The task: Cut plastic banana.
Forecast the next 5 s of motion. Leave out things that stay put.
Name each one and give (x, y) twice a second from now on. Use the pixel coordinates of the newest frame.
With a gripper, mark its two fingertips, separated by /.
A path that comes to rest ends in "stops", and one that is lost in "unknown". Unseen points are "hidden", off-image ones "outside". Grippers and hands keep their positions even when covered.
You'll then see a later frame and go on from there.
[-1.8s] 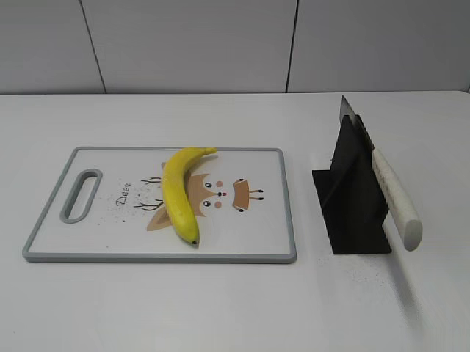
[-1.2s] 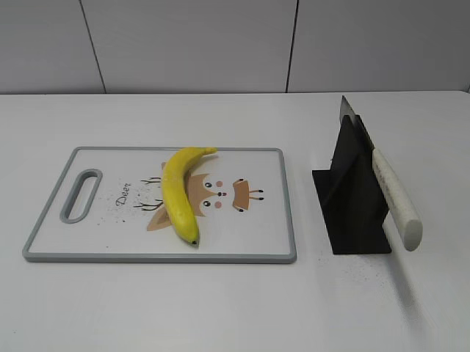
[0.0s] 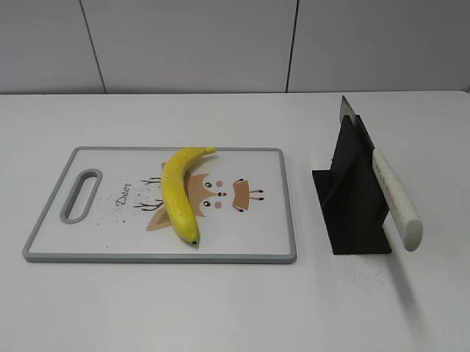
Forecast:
white-handled knife: (376, 167) (376, 167) (376, 167) (376, 167) (376, 167) (376, 167) (380, 164) (387, 148) (366, 69) (311, 65) (256, 67)
robot's right gripper: outside outside outside (453, 198)/outside (381, 194)/(429, 188) (372, 227)/(418, 222) (388, 231)/(404, 230) (395, 198)/(412, 197) (382, 112)/(397, 111) (361, 101)/(370, 93) (324, 98)/(328, 89)

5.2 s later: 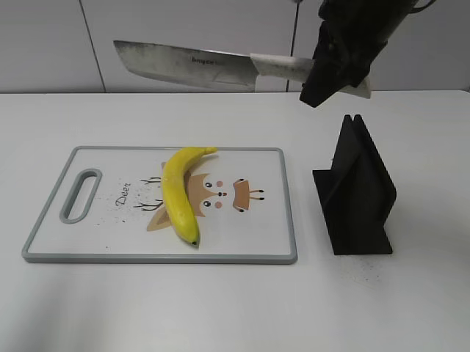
white-handled knife: (232, 69) (210, 114) (189, 119) (187, 119) (191, 133) (196, 157) (198, 175) (197, 173) (195, 162) (196, 138) (207, 135)
robot's left gripper: outside (74, 62)/(77, 97) (113, 98)/(110, 131) (117, 124)/(117, 125) (124, 141)/(124, 141) (128, 177)/(128, 177) (133, 194)/(133, 194) (134, 194)/(134, 194) (129, 176)/(129, 176) (124, 141)/(125, 152) (117, 98)/(123, 142)
robot's right gripper: (307, 106)/(308, 97) (287, 139)/(286, 130) (262, 138)/(260, 129) (261, 138)/(259, 130) (270, 157)/(270, 149) (267, 181)/(267, 172) (265, 192)/(266, 183) (265, 190)/(265, 181) (263, 173)/(263, 164) (263, 151)/(264, 141) (270, 147)/(271, 139)

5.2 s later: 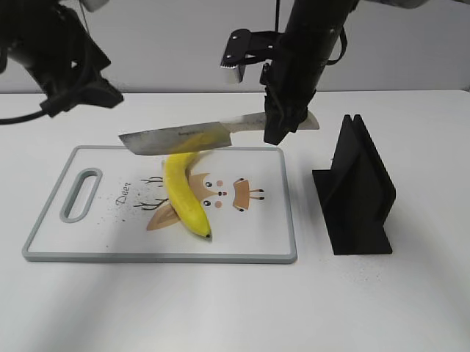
white-handled knife: (213, 134) (236, 58) (297, 38) (372, 57) (405, 85) (405, 111) (401, 127) (392, 143) (384, 164) (378, 174) (378, 174)
robot's left gripper: (105, 57)/(117, 103) outside/(37, 23) outside outside stops
robot's right gripper: (270, 143)/(271, 134) (277, 83)/(284, 76) (314, 68)/(328, 66) (396, 91)/(414, 91) (426, 136)/(445, 137) (417, 156)/(435, 157) (411, 167)/(428, 168) (398, 185)/(415, 185) (392, 203)/(408, 203) (370, 202)/(411, 201) (378, 172)/(434, 166)

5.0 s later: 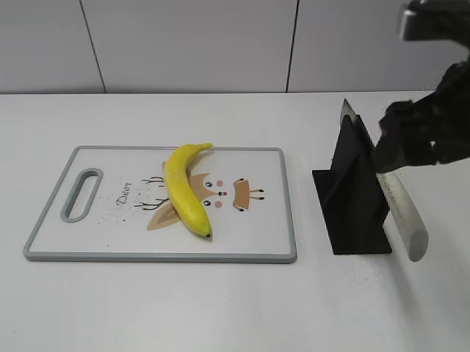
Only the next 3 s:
robot's right gripper: (383, 166)/(440, 160) outside outside outside stops

